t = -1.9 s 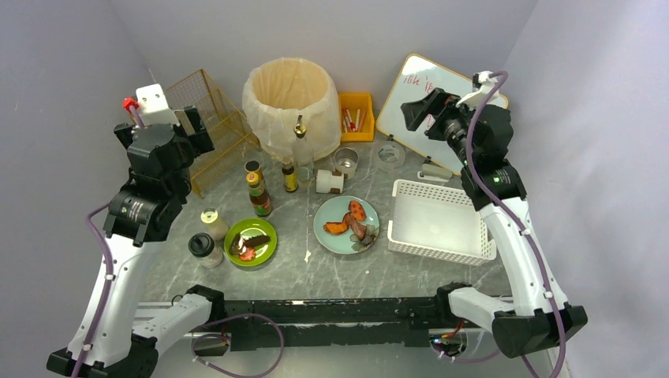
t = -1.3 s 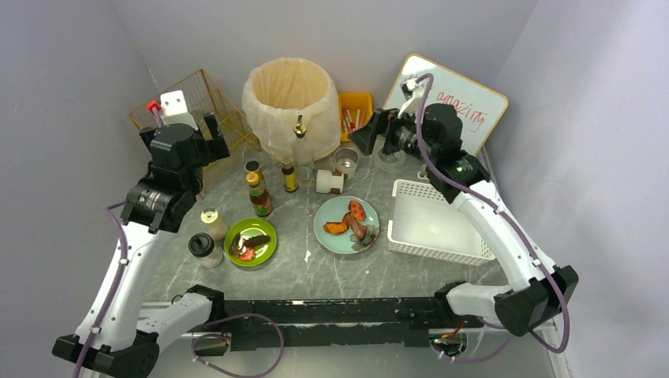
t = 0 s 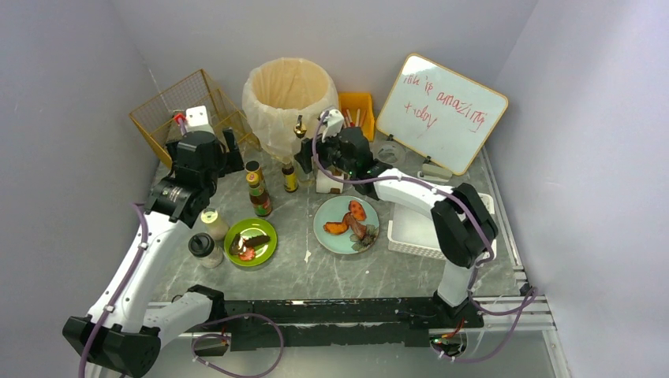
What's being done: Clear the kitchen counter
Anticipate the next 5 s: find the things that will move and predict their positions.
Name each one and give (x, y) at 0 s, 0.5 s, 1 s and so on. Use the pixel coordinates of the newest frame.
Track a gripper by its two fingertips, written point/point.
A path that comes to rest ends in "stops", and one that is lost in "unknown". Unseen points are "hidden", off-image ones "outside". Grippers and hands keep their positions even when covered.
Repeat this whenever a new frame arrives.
clear glass bottle with gold spout: (302, 155) (302, 155) (303, 154) (304, 165) (304, 183) (295, 200) (288, 212) stops
robot's left gripper: (198, 160)/(233, 152) (199, 157)/(234, 149) (200, 158)/(235, 150) (201, 158)/(236, 150) (203, 155)/(238, 148) (204, 159)/(239, 153) (210, 161)/(246, 158) (221, 172)/(254, 177) (242, 191)/(270, 204) (256, 191)/(282, 207) (271, 191)/(296, 208)
robot's right gripper: (294, 157)/(317, 144) (292, 158)/(313, 148) (291, 161)/(309, 151) (298, 164)/(314, 154) (296, 189)/(310, 176) (282, 218)/(293, 201) (280, 220)/(297, 196) (303, 213)/(324, 192) (333, 194)/(360, 184) (339, 193)/(367, 185) (341, 193)/(368, 185)

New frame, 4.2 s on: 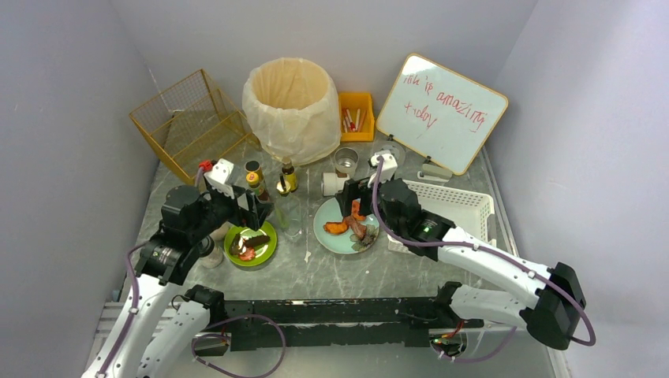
clear glass bottle with gold spout: (287, 213) (287, 213) (287, 213) (287, 213) (286, 208) (278, 176) (270, 144) (225, 103) (207, 86) (200, 75) (195, 72)
robot's left gripper: (246, 190)/(273, 203) (268, 193)/(293, 211) (275, 193)/(298, 208) (280, 195)/(300, 206) (283, 196)/(299, 205) (280, 157)/(299, 165) (255, 121)/(278, 124) (211, 86)/(235, 82) (190, 69)/(211, 64) (181, 56)/(201, 48) (174, 56)/(193, 47)
robot's right gripper: (337, 194)/(365, 184) (340, 193)/(367, 184) (342, 192)/(369, 184) (343, 190)/(370, 182) (344, 190)/(371, 182) (347, 189)/(375, 181) (352, 191)/(380, 184) (349, 185)/(377, 178) (347, 188)/(375, 181) (349, 183)/(377, 178) (351, 179)/(379, 175)

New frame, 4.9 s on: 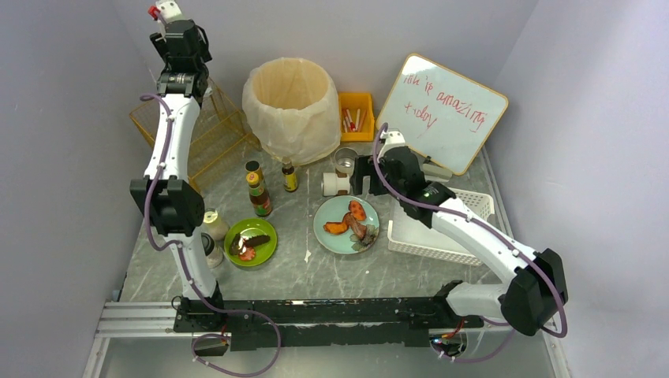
clear glass bottle with gold spout: (195, 72) hidden hidden hidden hidden (198, 100) stops
robot's left gripper: (174, 54)/(194, 46) (168, 55)/(186, 45) (173, 60)/(191, 51) (172, 70)/(189, 62) (182, 83)/(199, 75) (186, 89)/(202, 82) (187, 95)/(203, 88) (186, 94)/(205, 86) (185, 93)/(208, 83) (163, 68)/(190, 54) (186, 116)/(212, 103)

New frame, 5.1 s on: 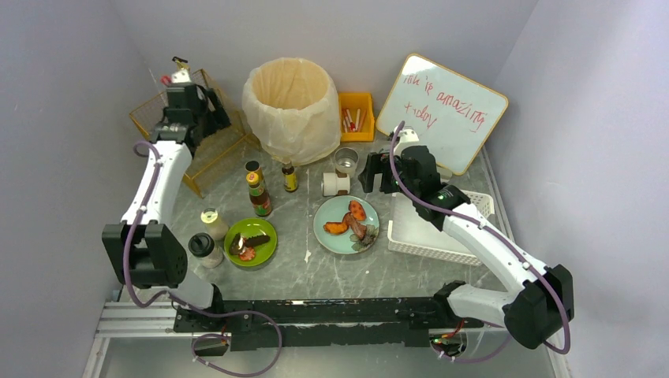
red sauce bottle with yellow cap: (258, 195) (258, 195) (258, 195) (258, 195) (258, 195) (258, 195) (258, 195) (256, 195) (244, 183) (229, 159) (227, 125)
robot's left gripper: (200, 131)/(226, 119) (229, 170)/(258, 162) (237, 181)/(266, 176) (241, 186)/(263, 183) (244, 185)/(262, 183) (245, 179)/(262, 178) (247, 179)/(261, 178) (247, 179)/(258, 179) (232, 179)/(244, 178) (213, 147)/(225, 144) (211, 100)/(224, 97)

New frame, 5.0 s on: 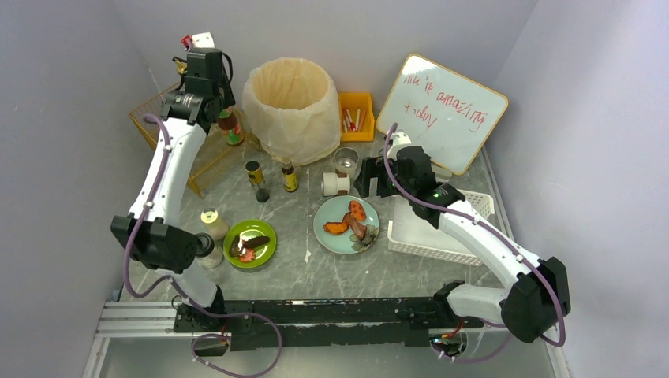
red sauce bottle with yellow cap: (227, 122) (216, 103) (210, 101) (209, 100) (210, 107) (211, 114) (213, 121) stops
robot's left gripper: (211, 97)/(223, 94) (199, 76)/(210, 73) (192, 74)/(203, 71) (191, 73)/(203, 70) (185, 75)/(197, 72) (194, 87)/(205, 84) (199, 97)/(210, 94) (203, 101)/(213, 99) (203, 100)/(213, 97) (206, 98)/(216, 97) (210, 98)/(221, 99)

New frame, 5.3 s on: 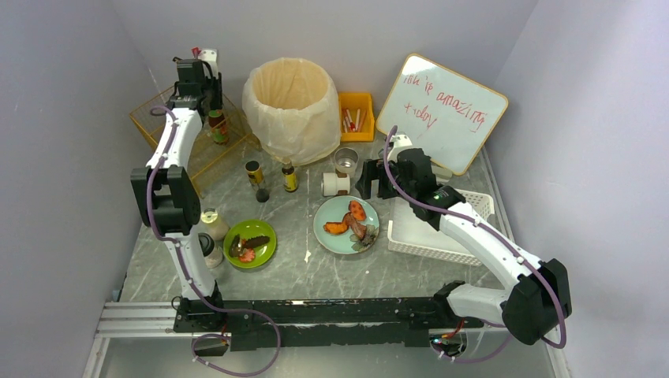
black-capped spice bottle: (257, 181) (257, 181) (257, 181) (257, 181) (257, 181) (257, 181) (257, 181) (256, 171) (223, 140) (197, 121) (186, 117)
robot's left gripper: (207, 98)/(218, 99) (198, 99)/(221, 100) (190, 94)/(217, 94) (219, 130)/(247, 129) (238, 168)/(267, 168) (242, 174)/(268, 174) (245, 173)/(264, 173) (246, 170)/(260, 170) (218, 126)/(232, 124) (178, 114)/(193, 110) (168, 107)/(182, 102)

